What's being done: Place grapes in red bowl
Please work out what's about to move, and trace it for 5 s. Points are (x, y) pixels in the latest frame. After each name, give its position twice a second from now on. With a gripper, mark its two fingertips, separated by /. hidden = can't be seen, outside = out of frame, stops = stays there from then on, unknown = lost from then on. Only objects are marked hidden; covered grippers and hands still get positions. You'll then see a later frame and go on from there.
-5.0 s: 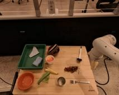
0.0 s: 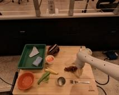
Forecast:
bunch of dark red grapes: (71, 69) (71, 69) (70, 70) (69, 70) (69, 70) (68, 70) (67, 70) (67, 71) (66, 71) (65, 71) (65, 71)
robot's right gripper: (79, 76)/(73, 65) (79, 76)/(72, 65) (79, 76)/(72, 65) (79, 76)/(72, 65) (79, 75)/(72, 65) (79, 75)/(73, 66) (77, 72)/(75, 69) (77, 70)/(76, 69) (76, 70)/(76, 69) (73, 69)/(73, 68) (68, 69)/(67, 68)

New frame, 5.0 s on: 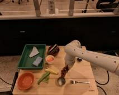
bunch of dark red grapes: (65, 71) (62, 72) (60, 73) (58, 73) (56, 74) (53, 75) (51, 76) (49, 76) (47, 77) (44, 78) (42, 79)
robot's right gripper: (68, 69)/(67, 68) (63, 69)/(62, 68) (60, 70)/(58, 69) (54, 70)/(53, 70) (51, 71)/(50, 71) (49, 72)/(48, 71) (47, 73)/(46, 72) (46, 74)/(45, 73) (45, 74)/(44, 74) (45, 75)/(44, 75) (45, 75)/(43, 75)

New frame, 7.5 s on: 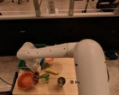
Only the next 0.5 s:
bunch of dark red grapes: (36, 78) (32, 79)
robot's right gripper: (38, 74)/(37, 74) (34, 75)/(33, 75)

